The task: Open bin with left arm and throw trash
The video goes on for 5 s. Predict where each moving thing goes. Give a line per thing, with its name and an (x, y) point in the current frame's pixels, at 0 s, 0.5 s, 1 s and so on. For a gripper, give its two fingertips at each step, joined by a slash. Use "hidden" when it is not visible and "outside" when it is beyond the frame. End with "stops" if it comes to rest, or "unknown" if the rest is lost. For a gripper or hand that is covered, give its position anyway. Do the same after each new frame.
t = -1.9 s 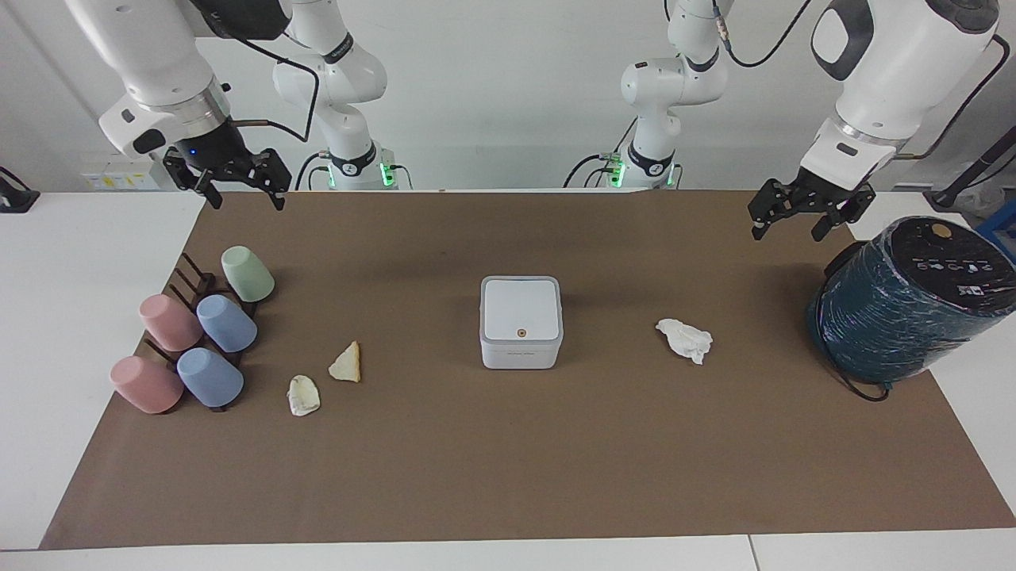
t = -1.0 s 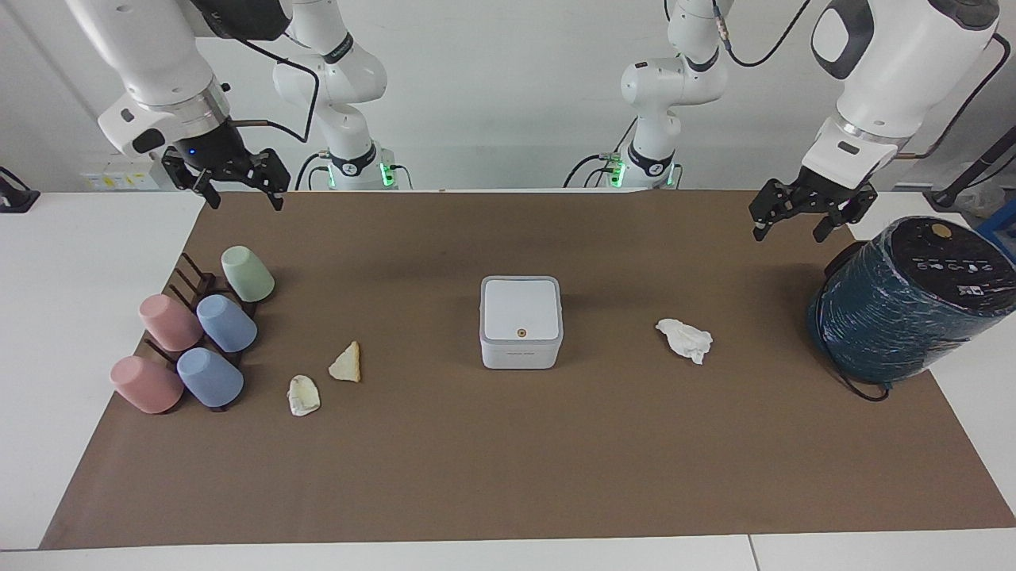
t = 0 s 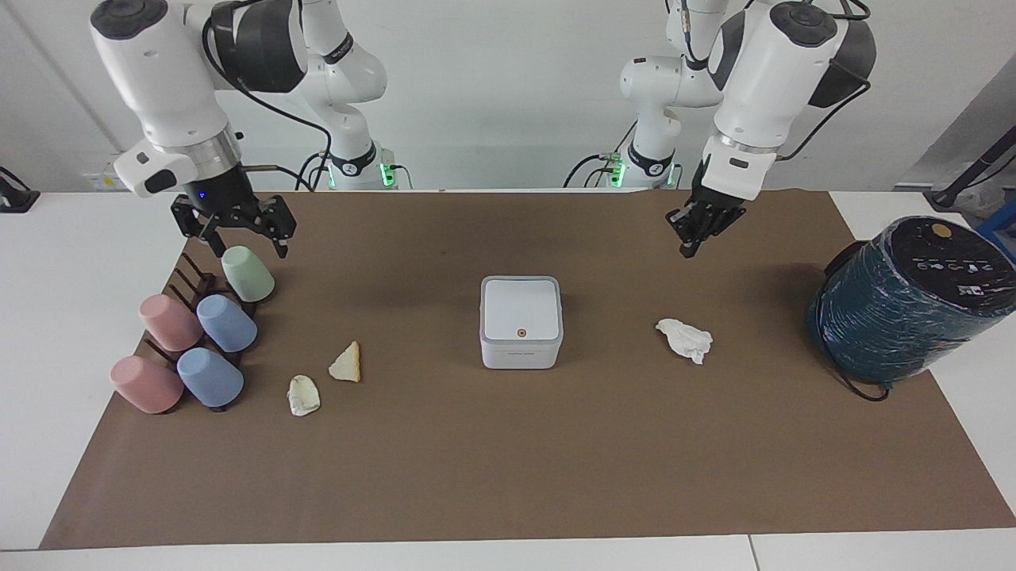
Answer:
white bin lid: (521, 308) (521, 308) (521, 308) (521, 308) (521, 308) (521, 308) (521, 279) stops
pale crumpled scrap: (303, 395) (303, 395) (303, 395) (303, 395) (302, 396) (296, 378) (325, 332) (418, 313) (496, 317) (517, 318) (531, 330)
robot's left gripper: (688, 254)/(689, 254) (603, 270)/(603, 270) (558, 304)/(559, 304) (535, 312)/(535, 312) (521, 318)/(522, 318) (519, 319)/(520, 319) (581, 308)/(581, 307) (658, 331)/(679, 322) (703, 343)/(747, 340) (677, 338)/(718, 337) (672, 340)/(712, 339)
robot's right gripper: (223, 254)/(281, 254) (255, 358)/(309, 355) (275, 385)/(324, 376) (290, 393)/(327, 385) (306, 391)/(311, 390) (302, 373)/(306, 372) (313, 326)/(317, 326) (428, 306)/(433, 305) (502, 312)/(506, 311) (522, 307)/(527, 307) (506, 305)/(543, 303)

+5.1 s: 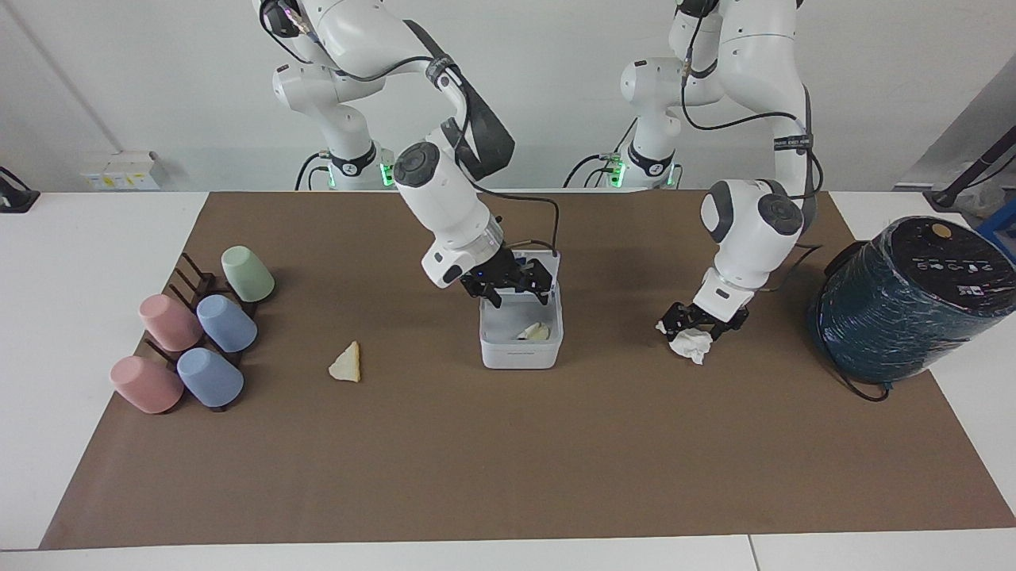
triangular bread piece: (346, 363) (346, 363) (346, 363) (346, 363) (346, 363) (342, 366) (327, 356) (369, 331) (476, 318) (529, 319) (536, 325)
crumpled white tissue: (686, 339) (689, 341) (690, 344) (680, 344) (588, 321) (535, 318) (514, 324) stops
robot's left gripper: (672, 341)/(712, 340) (670, 344)/(706, 341) (684, 348)/(691, 347) (677, 347)/(679, 347) (583, 324)/(585, 323) (519, 311)/(525, 310) (508, 311)/(548, 305) (605, 298)/(649, 284) (763, 226)/(814, 219) (744, 220)/(795, 214) (744, 219)/(796, 213)
robot's right gripper: (501, 305)/(543, 302) (390, 321)/(438, 322) (332, 331)/(379, 335) (329, 349)/(372, 355) (337, 354)/(370, 359) (348, 358)/(357, 360) (332, 343)/(338, 344) (375, 317)/(380, 317) (484, 303)/(489, 303) (536, 304)/(541, 304) (528, 309)/(549, 310)

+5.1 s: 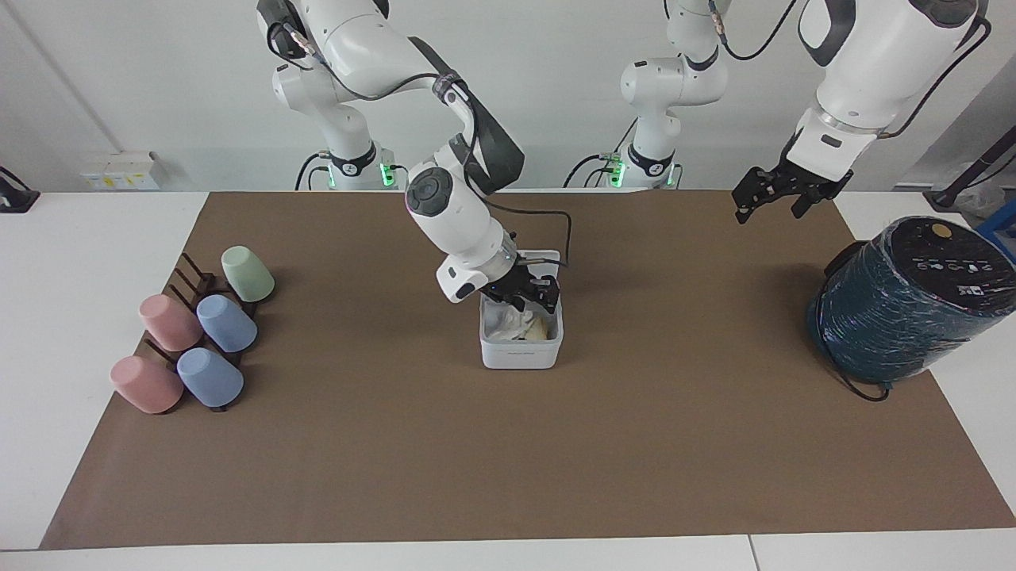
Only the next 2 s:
robot's right gripper: (524, 309)/(551, 310) (470, 320)/(518, 321) (334, 324)/(389, 329) (229, 255)/(288, 262) (206, 216)/(264, 221)

